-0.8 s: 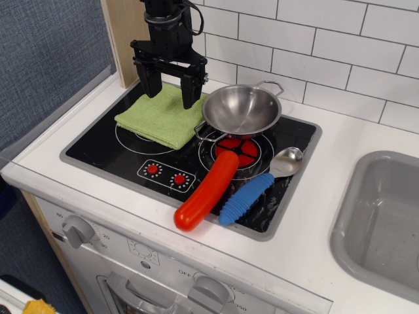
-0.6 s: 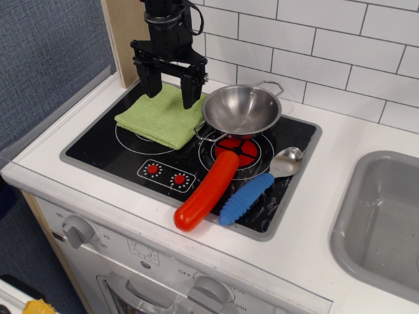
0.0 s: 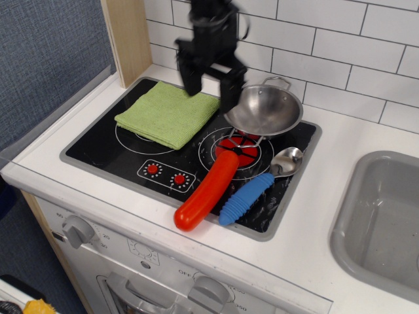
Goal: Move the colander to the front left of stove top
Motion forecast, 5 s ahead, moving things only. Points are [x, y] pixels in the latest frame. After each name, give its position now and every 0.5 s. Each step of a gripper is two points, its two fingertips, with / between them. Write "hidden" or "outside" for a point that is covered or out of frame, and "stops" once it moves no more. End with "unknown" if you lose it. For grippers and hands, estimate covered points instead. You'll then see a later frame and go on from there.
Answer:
silver metal colander: [263, 112] [264, 112] [270, 110] [276, 107] [260, 97] [219, 92] [96, 118] [66, 136] [75, 140] [85, 140] [90, 142]
black robot gripper: [192, 94]/[227, 112] [247, 92]/[279, 113] [269, 105]/[292, 123] [292, 118]/[305, 133] [283, 101]/[292, 110] [249, 86]/[254, 88] [129, 109]/[134, 111] [98, 126]/[105, 127] [107, 133]/[113, 135] [118, 130]/[133, 136] [124, 121]/[154, 135]

